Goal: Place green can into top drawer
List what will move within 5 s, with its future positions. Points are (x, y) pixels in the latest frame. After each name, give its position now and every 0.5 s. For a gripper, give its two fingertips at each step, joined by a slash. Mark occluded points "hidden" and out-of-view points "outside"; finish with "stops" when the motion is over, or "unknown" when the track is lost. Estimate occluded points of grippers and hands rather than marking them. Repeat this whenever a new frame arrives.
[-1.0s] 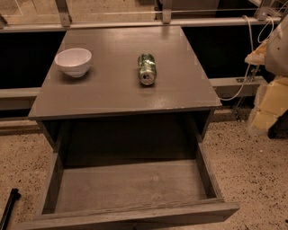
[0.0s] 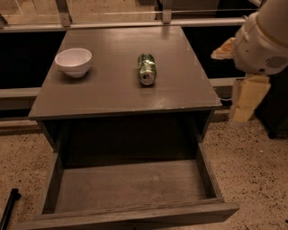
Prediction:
robot gripper with yellow fingers: (212, 56)/(234, 125) (199, 53)/(229, 122) (185, 53)/(221, 120) (168, 49)/(209, 113) (159, 39)/(205, 97) (145, 29)/(200, 73) (135, 32)/(192, 60) (133, 43)/(187, 59) (136, 53)/(187, 63) (135, 61)/(179, 70) (135, 69)/(168, 76)

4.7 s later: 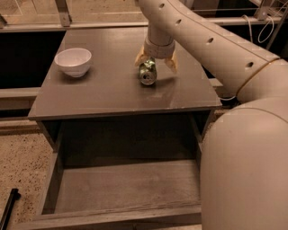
green can: (148, 70) (149, 73) (157, 75) (164, 87) (162, 121) (164, 127) (162, 138) (164, 153) (169, 173) (162, 177) (154, 181)
robot gripper with yellow fingers: (135, 65)/(175, 73) (135, 72)/(164, 77) (144, 74)/(168, 83) (150, 83)/(174, 97) (146, 112)/(170, 129) (149, 120)/(173, 135) (148, 134)/(166, 141) (152, 150)/(164, 153) (157, 171)/(169, 171) (149, 172)/(165, 175) (139, 170)/(166, 182)

